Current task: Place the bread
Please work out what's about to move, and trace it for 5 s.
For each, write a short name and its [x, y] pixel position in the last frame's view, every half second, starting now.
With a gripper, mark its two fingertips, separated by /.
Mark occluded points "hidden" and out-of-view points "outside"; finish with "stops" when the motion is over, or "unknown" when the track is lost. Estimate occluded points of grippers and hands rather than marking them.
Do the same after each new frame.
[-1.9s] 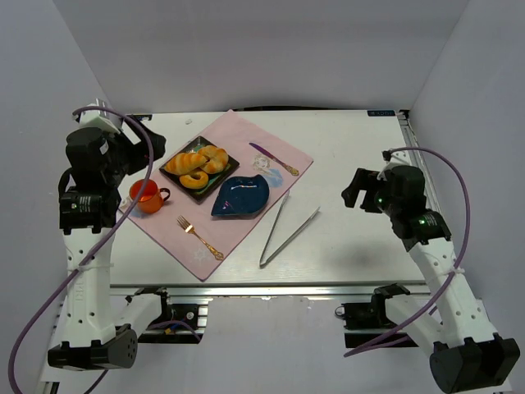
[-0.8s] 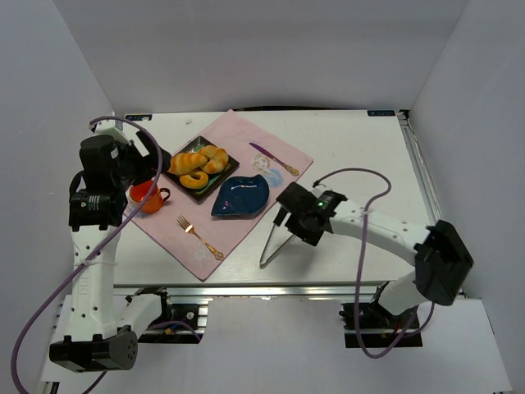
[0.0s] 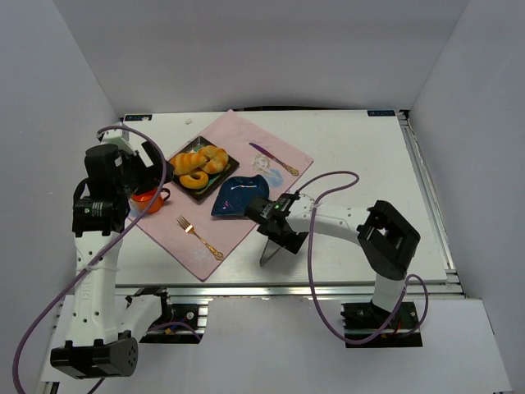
metal tongs: [285, 231] [285, 231] [285, 231] [286, 231] [297, 222] [306, 210] [276, 188] [238, 171] [230, 148] [233, 152] [229, 157]
robot's right gripper: [270, 234]/[292, 247] [271, 234]/[293, 246] [271, 236]/[292, 246] [277, 238]/[292, 246] [288, 239]/[298, 243] [297, 230]/[311, 229] [277, 201]/[288, 195] [233, 185]/[240, 176] [237, 159]/[243, 149] [239, 161]/[245, 149] [236, 167]/[242, 154]

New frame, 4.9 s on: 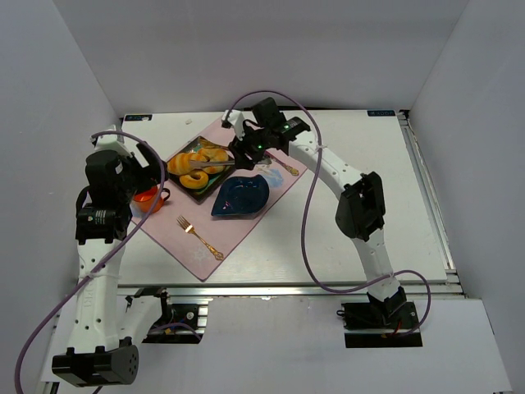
metal tongs: [230, 157] [228, 158] [226, 160] [226, 162] [226, 162] [224, 142] [263, 175] [279, 194] [285, 200] [286, 204] [285, 206]
croissant: [185, 163] [185, 163] [185, 163] [185, 163] [184, 163] [175, 136] [215, 162] [236, 180] [244, 186] [245, 189] [245, 192]
robot's left gripper: [136, 174]/[164, 163] [135, 175]/[162, 164] [134, 175]/[161, 164] [133, 175]/[161, 164] [133, 175]/[161, 164] [133, 177]/[161, 165] [127, 183]/[156, 171] [126, 189]/[155, 177] stops
robot's right gripper: [237, 166]/[243, 153] [234, 167]/[240, 154] [233, 170]/[239, 157] [234, 169]/[238, 160] [234, 167]/[236, 163] [231, 152]/[233, 148] [273, 181]/[277, 176] [285, 205]/[289, 201] [290, 207]/[294, 203] [290, 211]/[293, 207] [289, 215]/[296, 209]

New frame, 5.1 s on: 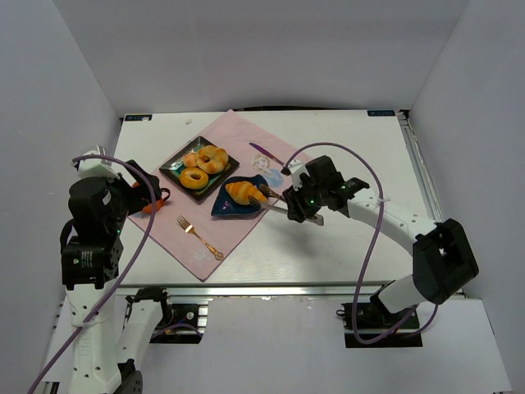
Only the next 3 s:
metal tongs: [285, 207] [288, 207] [297, 189] [339, 192] [336, 223] [335, 231] [335, 231]
robot's right gripper: [288, 216]/[297, 208] [289, 217]/[301, 205] [296, 203]/[309, 195] [329, 194]/[348, 204] [315, 216]/[333, 228] [315, 216]/[333, 229] [308, 209]/[332, 223]

